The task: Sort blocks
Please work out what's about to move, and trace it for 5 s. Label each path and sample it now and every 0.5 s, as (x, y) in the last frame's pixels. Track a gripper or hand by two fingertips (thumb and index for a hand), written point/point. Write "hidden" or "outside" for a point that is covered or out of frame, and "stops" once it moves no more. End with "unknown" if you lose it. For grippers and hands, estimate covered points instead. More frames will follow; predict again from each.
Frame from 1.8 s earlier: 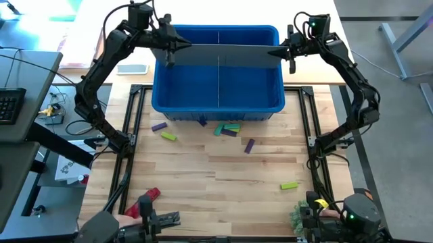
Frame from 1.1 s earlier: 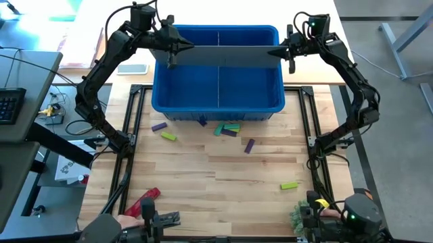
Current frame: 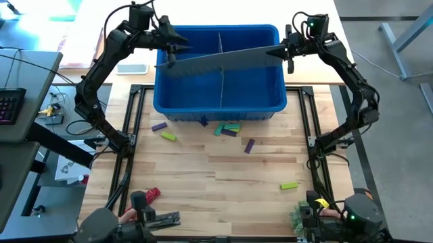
hand on the left: (135, 211)/(133, 207) (136, 216)/(133, 212) outside outside outside (145, 224)/(140, 221) (150, 229)/(145, 225) (148, 229)/(142, 226) (143, 234)/(137, 230) outside outside
robot's left gripper: (187, 41)/(188, 47) (185, 50)/(186, 58) (186, 54)/(187, 61) (190, 57)/(190, 58) (190, 49)/(190, 49) (191, 51)/(191, 51) (196, 55)/(196, 55) (195, 54)/(195, 54) (192, 53)/(192, 53) (179, 51)/(179, 55) (162, 54)/(164, 61)

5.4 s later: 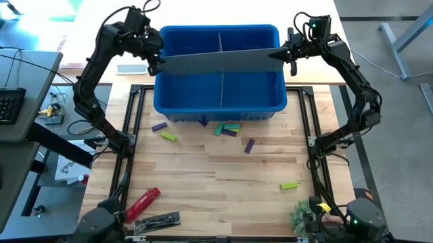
hand on the right: (323, 218)/(330, 213) (321, 218)/(328, 213) (320, 219)/(327, 213) (319, 218)/(326, 213) (319, 217)/(327, 212) (322, 216)/(329, 211) (322, 216)/(330, 211) (321, 217)/(329, 211) (321, 216)/(328, 210) (320, 213)/(327, 207) (319, 210)/(326, 204)

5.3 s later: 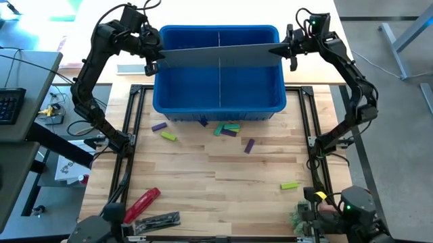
blue plastic bin: (219, 72) (220, 72) (220, 72) (221, 72) (224, 72) (225, 73) (225, 78) (226, 84) (227, 87) stops
long gray divider: (219, 56) (219, 58) (219, 60) (219, 62) (222, 64) (223, 65) (223, 69) (224, 72) (224, 74) (224, 74) (224, 78)
short gray divider: (219, 70) (219, 70) (219, 70) (219, 70) (223, 70) (223, 70) (224, 75) (225, 81) (225, 83) stops
teal block: (232, 126) (232, 126) (232, 126) (232, 126) (232, 126) (232, 126) (232, 129) (234, 147) (235, 155) stops
purple block: (202, 121) (202, 121) (203, 121) (203, 121) (204, 122) (204, 122) (205, 126) (206, 133) (206, 136) stops
hand on the right: (318, 208)/(325, 202) (316, 211)/(323, 203) (314, 214)/(320, 204) (312, 217)/(318, 205) (313, 215)/(320, 202) (311, 217)/(316, 203) (313, 221)/(317, 207) (313, 224)/(318, 208) (308, 220)/(312, 208) (292, 216)/(294, 209) (281, 223)/(283, 215)
robot's left gripper: (165, 57)/(165, 57) (166, 57)/(166, 58) (169, 60)/(169, 60) (171, 63)/(171, 63) (173, 68)/(173, 68) (175, 73)/(175, 73) (175, 76)/(175, 76) (176, 81)/(176, 81) (176, 75)/(176, 79) (191, 65)/(191, 71) (202, 75)/(202, 81)
robot's right gripper: (268, 51)/(268, 51) (268, 52)/(268, 52) (268, 57)/(268, 57) (264, 58)/(264, 58) (266, 56)/(266, 56) (266, 61)/(266, 60) (267, 64)/(267, 64) (268, 68)/(268, 67) (269, 68)/(269, 64) (250, 62)/(251, 54) (239, 77)/(239, 70)

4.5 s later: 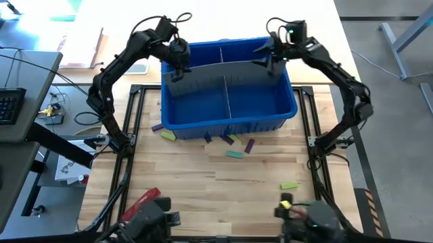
long gray divider: (224, 74) (224, 78) (225, 82) (226, 86) (227, 88) (227, 89) (227, 90) (227, 91) (227, 91) (227, 93) (227, 95)
purple block: (206, 136) (208, 137) (210, 140) (214, 144) stops
hand on the right: (292, 216)/(294, 209) (281, 223)/(283, 215) (271, 229)/(273, 222) (269, 231)/(272, 223) (268, 233)/(270, 226) (270, 230)/(272, 223) (274, 234)/(279, 227) outside outside outside outside
robot's left gripper: (191, 65)/(191, 71) (202, 75)/(202, 81) (201, 81)/(200, 87) (203, 85)/(201, 91) (207, 87)/(205, 93) (204, 89)/(203, 95) (205, 89)/(204, 95) (212, 79)/(212, 85) (207, 70)/(207, 70) (198, 81)/(198, 81) (196, 84)/(196, 84)
robot's right gripper: (250, 62)/(251, 54) (239, 77)/(239, 70) (240, 82)/(239, 75) (240, 84)/(239, 77) (240, 87)/(239, 80) (240, 83)/(239, 76) (240, 78)/(240, 71) (238, 65)/(239, 63) (245, 67)/(245, 67) (250, 74)/(250, 74) (248, 71)/(248, 71)

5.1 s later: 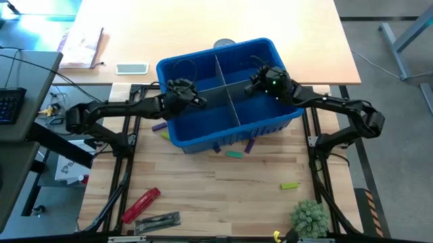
blue plastic bin: (228, 94) (228, 94) (228, 94) (228, 94) (228, 94) (228, 93) (227, 92) (225, 75) (222, 60) (223, 47) (226, 40)
long gray divider: (227, 95) (227, 96) (227, 96) (227, 96) (227, 96) (226, 95) (226, 94) (226, 77) (224, 63) (224, 51) (226, 46)
short gray divider: (227, 90) (227, 90) (227, 90) (227, 90) (227, 90) (226, 90) (225, 89) (226, 75) (223, 60) (224, 49) (226, 43)
purple block: (216, 146) (216, 146) (216, 146) (216, 146) (215, 146) (214, 145) (212, 144) (212, 133) stops
hand on the left: outside outside outside outside outside outside outside outside outside (148, 214)/(136, 204) (159, 195)/(147, 185)
hand on the right: outside outside outside (293, 216)/(301, 208) (290, 215)/(299, 206) (291, 215)/(300, 206) (291, 215)/(301, 207) (302, 221)/(312, 209) (300, 211)/(311, 199) (297, 197)/(310, 186) (293, 190)/(306, 181)
robot's left gripper: (197, 86)/(197, 86) (196, 79)/(196, 79) (168, 74)/(170, 75) (158, 76)/(165, 76) (156, 84)/(164, 84) (163, 86)/(170, 86) (164, 84)/(167, 84) (163, 63)/(167, 63) (158, 42)/(160, 42) (165, 31)/(167, 31) (172, 33)/(174, 33)
robot's right gripper: (249, 76)/(249, 76) (252, 65)/(252, 65) (275, 57)/(275, 57) (272, 52)/(280, 50) (271, 57)/(281, 54) (266, 64)/(275, 62) (267, 64)/(270, 64) (274, 48)/(276, 48) (275, 32)/(277, 32) (275, 26)/(276, 26) (274, 33)/(278, 33)

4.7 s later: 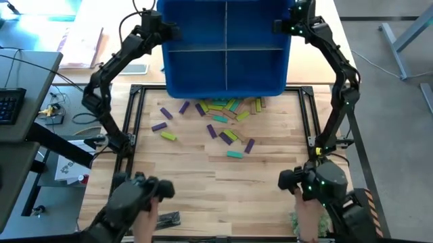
blue plastic bin: (225, 43) (226, 38) (225, 37) (224, 34) (222, 36) (226, 39) (226, 40) (226, 40) (226, 40) (226, 38) (229, 37)
long gray divider: (225, 48) (226, 45) (225, 44) (224, 45) (224, 39) (226, 43) (228, 45) (228, 45) (227, 45) (227, 43) (229, 41)
short gray divider: (226, 46) (226, 41) (224, 40) (223, 37) (223, 29) (224, 33) (226, 36) (226, 36) (225, 35) (226, 35) (229, 35)
hand on the left: (156, 198)/(143, 188) (161, 193)/(149, 183) (158, 190)/(146, 181) (158, 190)/(145, 180) (159, 191)/(147, 181) (154, 207)/(142, 196) outside outside (171, 224)/(178, 221) (168, 229)/(176, 226) (168, 238)/(177, 235)
hand on the right: (296, 189)/(310, 180) (290, 191)/(304, 182) (292, 190)/(306, 181) (294, 187)/(308, 178) (286, 205)/(297, 193) (271, 223)/(280, 209) (259, 236)/(266, 225) (259, 240)/(265, 230) (260, 241)/(267, 231) outside (264, 223)/(270, 215)
robot's left gripper: (170, 29)/(172, 29) (171, 33)/(174, 33) (168, 33)/(172, 33) (164, 31)/(171, 32) (166, 31)/(173, 32) (163, 23)/(170, 25) (195, 41)/(200, 46) (203, 59)/(208, 64) (205, 69)/(209, 75) (199, 64)/(204, 70) (205, 70)/(209, 76)
robot's right gripper: (276, 26)/(278, 26) (273, 36)/(277, 36) (273, 35)/(277, 35) (276, 24)/(280, 24) (266, 35)/(271, 33) (252, 52)/(255, 50) (240, 68)/(243, 66) (236, 71)/(240, 69) (242, 66)/(246, 63) (241, 75)/(243, 71) (241, 78)/(241, 74)

